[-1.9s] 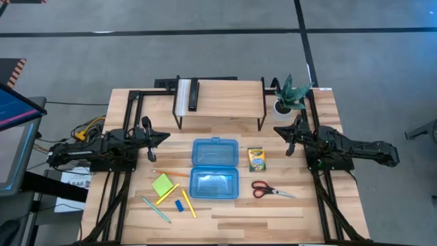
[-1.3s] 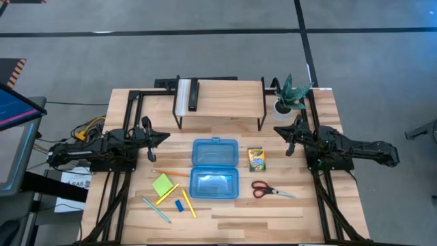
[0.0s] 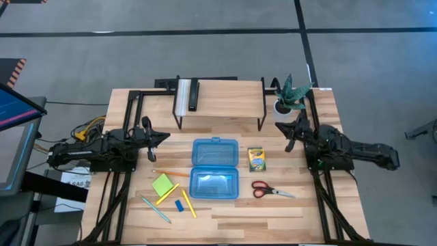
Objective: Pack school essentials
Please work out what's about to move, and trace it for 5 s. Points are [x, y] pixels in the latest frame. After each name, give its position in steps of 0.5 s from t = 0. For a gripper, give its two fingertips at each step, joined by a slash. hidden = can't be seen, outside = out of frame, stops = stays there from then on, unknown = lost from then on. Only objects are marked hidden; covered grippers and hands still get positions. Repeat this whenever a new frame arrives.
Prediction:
robot's right gripper: [275, 124]/[276, 123] [276, 121]/[277, 120] [277, 121]/[277, 120] [281, 115]/[282, 114] [268, 117]/[268, 116] [255, 129]/[256, 126] [257, 155]/[258, 146] [260, 173]/[260, 164] [271, 180]/[271, 171] [269, 191]/[269, 180] [270, 196]/[270, 185]

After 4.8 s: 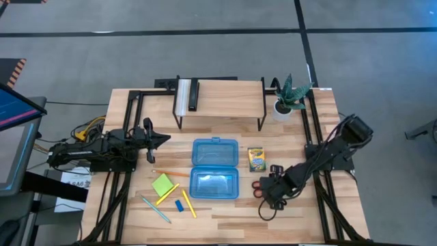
robot's right gripper: [269, 197]/[270, 186] [269, 192]/[269, 185] [268, 190]/[268, 185] [270, 193]/[271, 185] [271, 191]/[271, 185] [272, 190]/[273, 180] [261, 186]/[261, 176] [259, 186]/[259, 177] [260, 186]/[261, 176] [261, 190]/[260, 180] [263, 188]/[263, 180]

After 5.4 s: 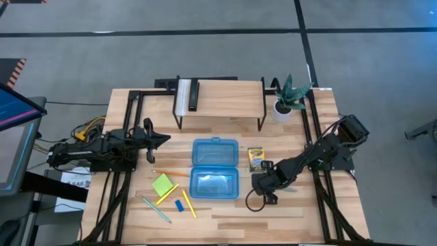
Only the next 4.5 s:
red and black scissors: [272, 187] [269, 186] [260, 184] [232, 179] [215, 182] [213, 183] stops
robot's right gripper: [262, 186]/[262, 183] [260, 186]/[260, 183] [249, 185]/[249, 182] [220, 179]/[220, 176] [208, 184]/[207, 181] [204, 183]/[203, 178] [198, 182]/[197, 174] [195, 174]/[194, 168] [200, 169]/[199, 163] [200, 168]/[198, 162]

